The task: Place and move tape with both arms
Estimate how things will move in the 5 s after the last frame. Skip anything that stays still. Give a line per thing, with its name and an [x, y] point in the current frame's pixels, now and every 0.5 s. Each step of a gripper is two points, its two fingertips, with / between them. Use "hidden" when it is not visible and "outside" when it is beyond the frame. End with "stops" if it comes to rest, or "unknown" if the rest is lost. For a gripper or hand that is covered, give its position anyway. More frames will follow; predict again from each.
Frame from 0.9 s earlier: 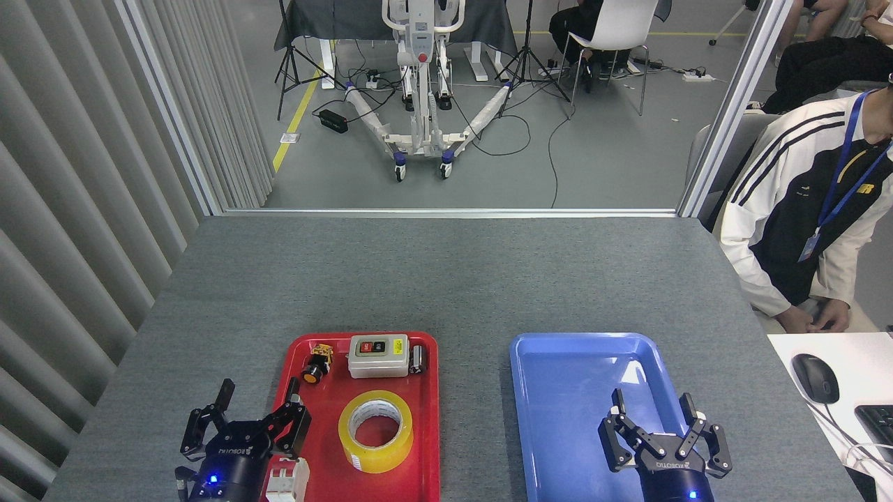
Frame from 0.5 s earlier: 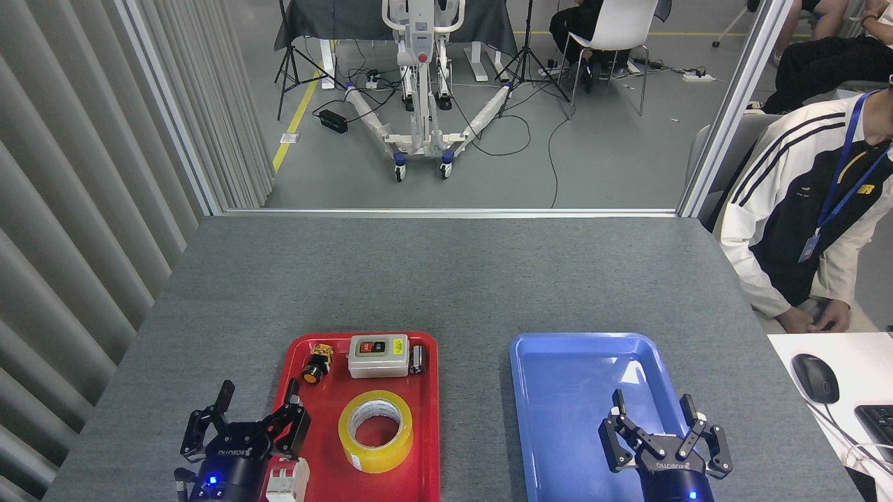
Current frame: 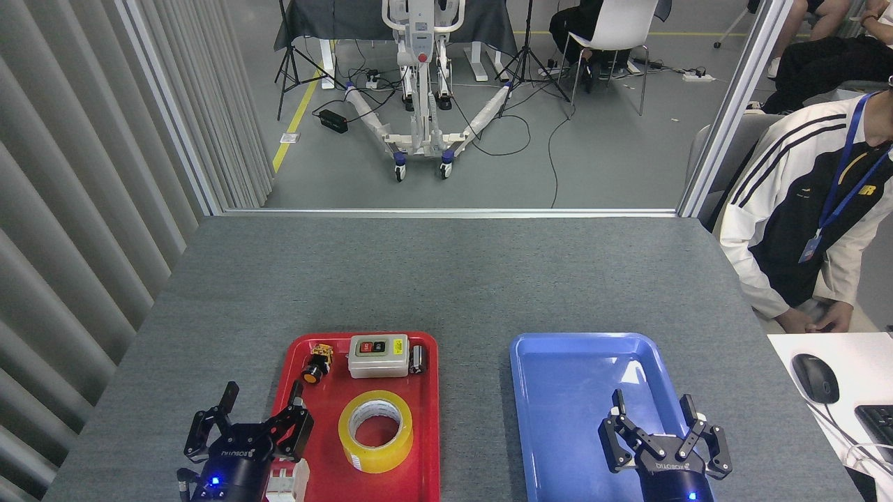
yellow tape roll: [375, 431] [375, 431] [375, 431] [375, 431] [385, 435] [465, 389] [508, 404] [526, 424] [547, 432] [585, 426] [633, 414]
robot's left gripper: [234, 382]/[294, 379] [280, 360]/[337, 363] [315, 385]/[367, 394] [316, 409]/[351, 414] [365, 422]/[365, 422] [457, 373]/[457, 373] [503, 389]/[503, 389] [514, 405]/[514, 405] [500, 401]/[521, 419] [449, 370]/[475, 388] [321, 371]/[375, 387]
robot's right gripper: [683, 396]/[619, 392] [680, 397]/[616, 392] [674, 398]/[610, 393] [671, 400]/[608, 395] [671, 400]/[607, 395] [669, 399]/[606, 394] [590, 403]/[539, 439] [538, 434]/[497, 486] [510, 454]/[510, 454] [545, 439]/[545, 439] [611, 421]/[608, 422]

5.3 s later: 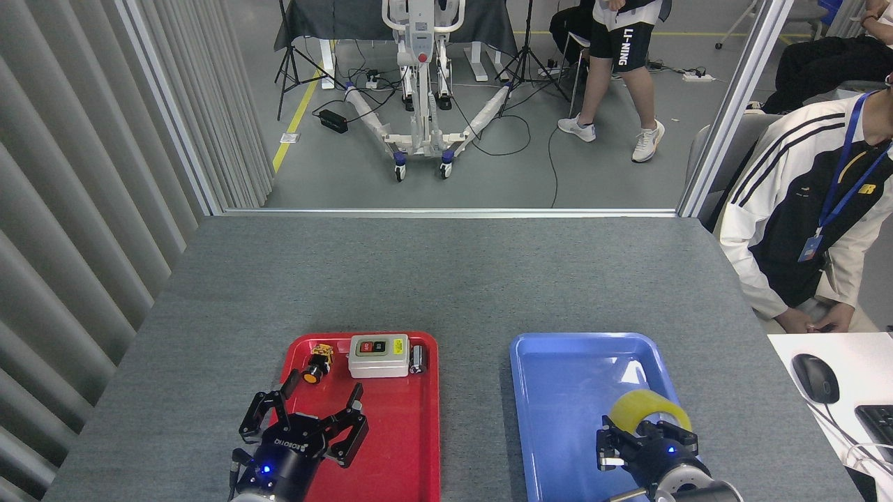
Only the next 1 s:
yellow tape roll: [649, 420] [632, 414] [629, 414]
robot's right gripper: [651, 417]/[594, 426] [653, 402]/[595, 411] [686, 388]/[621, 392]

